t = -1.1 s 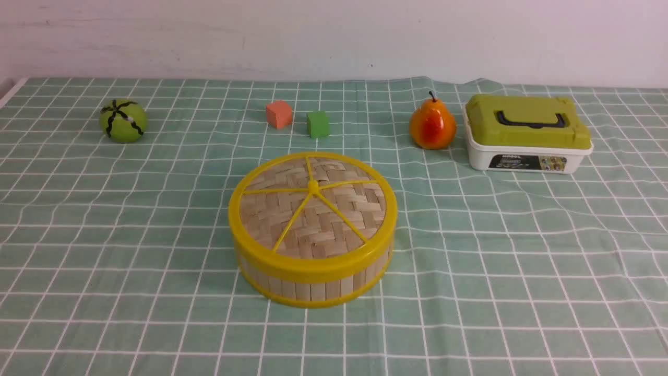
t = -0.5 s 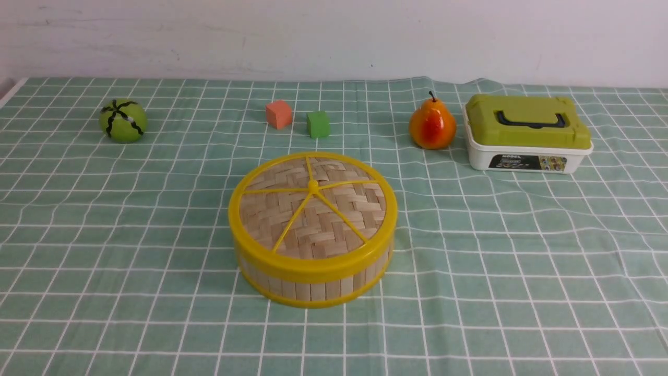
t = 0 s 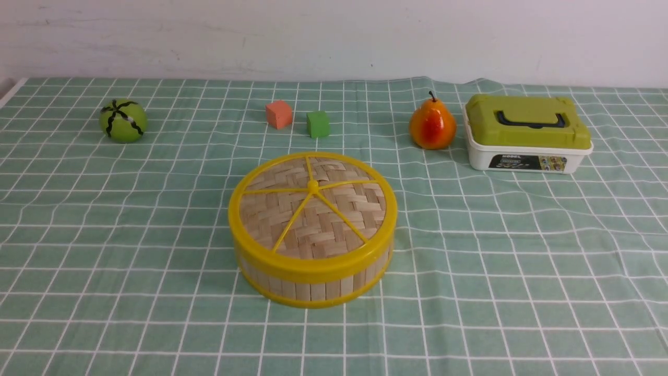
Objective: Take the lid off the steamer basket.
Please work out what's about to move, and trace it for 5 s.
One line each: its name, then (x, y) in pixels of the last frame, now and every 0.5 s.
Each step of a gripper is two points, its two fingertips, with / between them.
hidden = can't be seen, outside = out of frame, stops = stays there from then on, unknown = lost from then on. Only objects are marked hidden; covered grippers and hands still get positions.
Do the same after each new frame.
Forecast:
yellow-rimmed woven steamer lid: (313, 212) (313, 212) (313, 212) (313, 212) (313, 212) (313, 212) (313, 212) (313, 212) (313, 212) (289, 212) (171, 212)
robot's left gripper: outside outside (34, 375)/(30, 362) outside (123, 217)/(123, 217) (266, 188)/(268, 187) (294, 174)/(326, 177) (299, 190)/(327, 194) (308, 191)/(322, 192) (311, 182)/(320, 184) (217, 87)/(228, 87)

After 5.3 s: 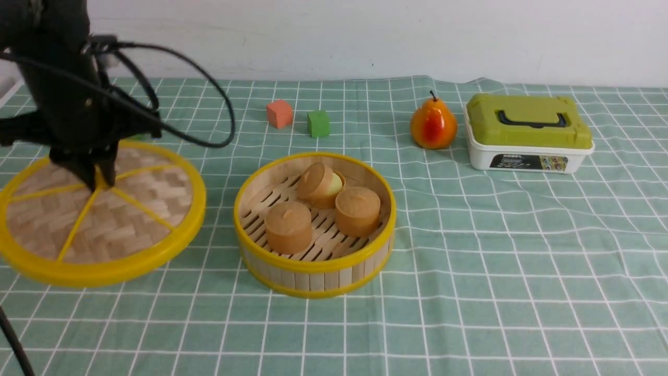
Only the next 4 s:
yellow-rimmed woven steamer lid: (100, 212) (138, 264) stops
robot's left gripper: (98, 183)/(110, 183) (131, 244)/(141, 242) (112, 195)/(145, 189) (130, 201)/(130, 201) (10, 299)/(10, 299) outside outside outside outside

